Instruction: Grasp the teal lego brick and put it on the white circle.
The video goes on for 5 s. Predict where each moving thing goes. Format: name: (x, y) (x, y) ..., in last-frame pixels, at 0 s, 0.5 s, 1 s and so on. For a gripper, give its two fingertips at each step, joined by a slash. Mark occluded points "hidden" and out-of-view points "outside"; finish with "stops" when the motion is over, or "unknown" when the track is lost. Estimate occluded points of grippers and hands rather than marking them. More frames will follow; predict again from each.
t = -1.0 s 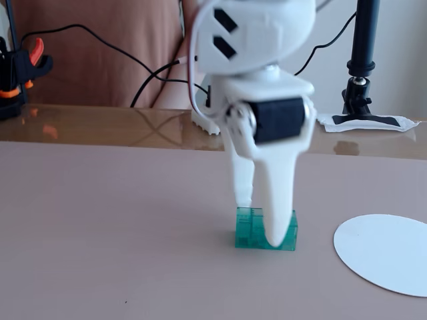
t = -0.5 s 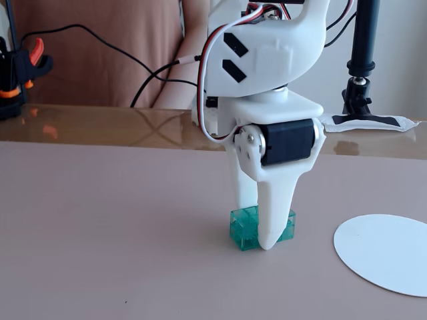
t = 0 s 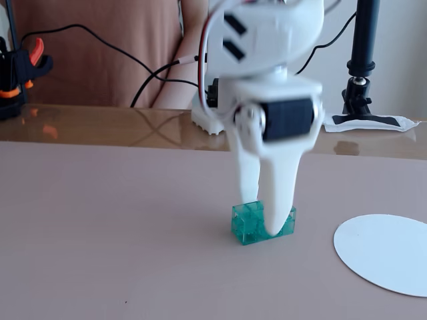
teal lego brick: (264, 221) (264, 221) (264, 221) (264, 221) (265, 222) (288, 185) (342, 86) (382, 174) (394, 222) (396, 227) (396, 227)
white robot gripper: (250, 209)/(273, 234) (241, 145)/(272, 149) (223, 71)/(228, 67) (248, 126)/(273, 130) (251, 201)/(285, 226) (275, 181)/(302, 204) (325, 86)/(363, 101) (365, 174)/(402, 193) (373, 208)/(423, 225) (384, 181)/(426, 192) outside

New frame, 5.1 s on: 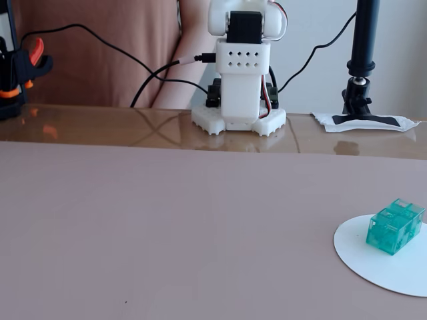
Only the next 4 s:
white robot gripper: outside (237, 72)/(242, 62) (236, 128)/(240, 120) (234, 145)/(238, 138) stops

